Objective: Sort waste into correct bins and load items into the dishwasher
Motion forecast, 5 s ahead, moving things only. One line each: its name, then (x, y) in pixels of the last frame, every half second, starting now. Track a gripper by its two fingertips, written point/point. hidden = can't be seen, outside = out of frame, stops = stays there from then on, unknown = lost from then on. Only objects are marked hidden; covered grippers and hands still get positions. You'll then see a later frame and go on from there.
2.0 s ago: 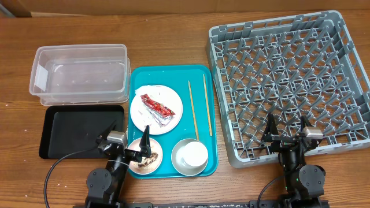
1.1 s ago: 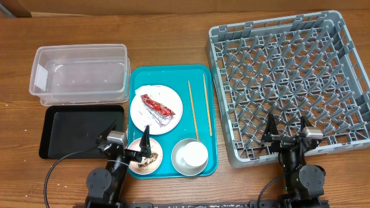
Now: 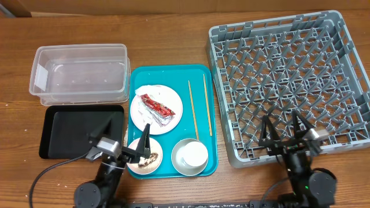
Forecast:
white cup: (195, 154) (195, 154) (195, 154) (195, 153) (177, 77) (177, 72) (192, 77) (233, 94) (248, 120) (246, 146) (246, 146)
robot's left gripper: (115, 113)/(147, 123) (134, 80)/(165, 101) (162, 136)/(188, 140) (184, 149)/(185, 149) (167, 80)/(167, 80) (168, 76)/(168, 76) (172, 80)/(172, 80) (158, 90)/(174, 79) (150, 88)/(170, 78) (139, 106)/(166, 97) (150, 150)/(164, 147)
robot's right gripper: (266, 115)/(294, 110) (268, 87)/(300, 91) (249, 75)/(277, 78) (245, 76)/(273, 81) (233, 72)/(255, 74) (180, 87)/(186, 74) (178, 90)/(182, 75) (223, 75)/(237, 72) (249, 136)/(269, 142) (237, 86)/(266, 96) (234, 70)/(265, 80)

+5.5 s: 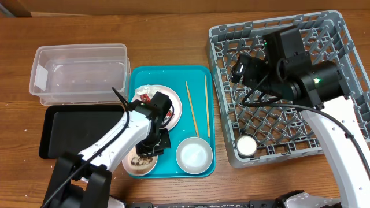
small pink bowl: (139, 158) (121, 141) (95, 119) (92, 116) (94, 115) (112, 110) (181, 102) (149, 144) (151, 150) stops
brown food scrap: (142, 161) (119, 155) (86, 146) (80, 146) (80, 146) (80, 146) hidden (80, 146) (80, 146) hidden hidden
white rice: (140, 160) (120, 152) (91, 141) (88, 141) (90, 140) (88, 138) stops
robot's left gripper: (158, 154)/(158, 154) (106, 109)/(106, 109) (86, 108)/(86, 108) (87, 109)/(87, 109) (90, 109)/(90, 109) (107, 103)/(107, 103) (196, 96)/(197, 96) (165, 146)/(165, 146) (155, 132)/(180, 130) (154, 115)/(156, 114) (134, 91)/(149, 85)

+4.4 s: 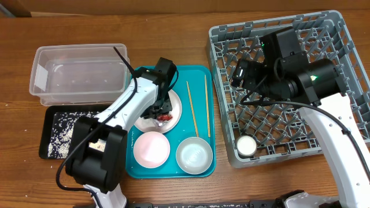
red foil wrapper: (157, 112) (154, 112) (154, 114) (150, 112) (120, 86) (105, 74) (105, 74) hidden (105, 74) stops
crumpled white napkin: hidden (149, 106) hidden hidden (150, 105) (150, 107) (141, 102) (108, 78) stops
robot's left gripper: (150, 115)/(159, 113) (139, 87)/(145, 85) (150, 119)/(155, 118) (154, 116)/(154, 116) (99, 75)/(108, 67) (143, 100)/(163, 101) (153, 89)/(153, 89) (96, 75)/(118, 68) (76, 94)/(116, 85) (61, 58)/(104, 53) (85, 100)/(122, 101)

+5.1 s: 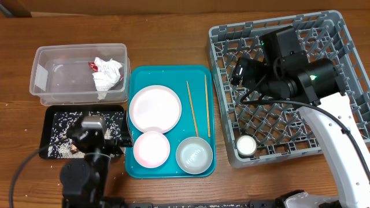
small pink bowl: (151, 150) (151, 150) (151, 150) (151, 150) (151, 150) (153, 148) (199, 109) (289, 41) (297, 62) (279, 70) (259, 88)
robot's left gripper: (90, 111)/(125, 112) (103, 123)/(133, 123) stops
robot's right gripper: (234, 74)/(265, 84) (234, 74)/(265, 84) (230, 67)/(259, 78) (180, 111)/(198, 108) (162, 153)/(177, 144) (164, 145)/(167, 143) (187, 96)/(187, 96) (306, 65)/(306, 65) (307, 70)/(307, 70) (283, 79)/(285, 79) (216, 93)/(232, 90)

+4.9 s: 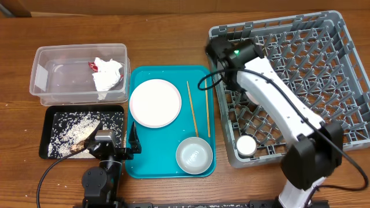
grey bowl: (194, 155) (194, 155) (191, 141) (220, 84) (291, 77) (332, 70) (328, 65) (321, 70) (326, 72) (320, 75) (313, 78)
robot's right gripper: (242, 83)/(257, 83) (199, 140)/(210, 131) (203, 145)/(206, 143) (243, 74)/(243, 74) (347, 72)/(347, 72) (331, 82)/(331, 82) (335, 72)/(335, 72) (326, 79)/(326, 79) (334, 77)/(334, 77) (326, 80)/(327, 80) (279, 79)/(287, 78)

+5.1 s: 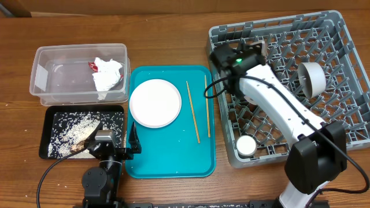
pale pink plate: (155, 103) (155, 103) (155, 103) (206, 62) (257, 21) (252, 34) (245, 46) stops
wooden chopstick: (193, 112) (193, 112) (193, 112) (193, 112) (193, 112) (193, 112) (193, 112) (193, 113) (192, 109) (191, 102) (191, 102)
wooden chopstick: (208, 106) (208, 106) (208, 106) (208, 106) (208, 106) (208, 106) (207, 104) (207, 102) (213, 78) (222, 54) (227, 80)
robot's right gripper: (268, 77)/(276, 76) (198, 79)/(207, 78) (177, 105)/(186, 106) (199, 92)/(199, 92) (284, 31)/(284, 31) (268, 46)/(268, 46) (200, 76)/(215, 70) (190, 119)/(201, 114) (190, 106)/(190, 106) (229, 64)/(229, 64) (209, 86)/(222, 81)

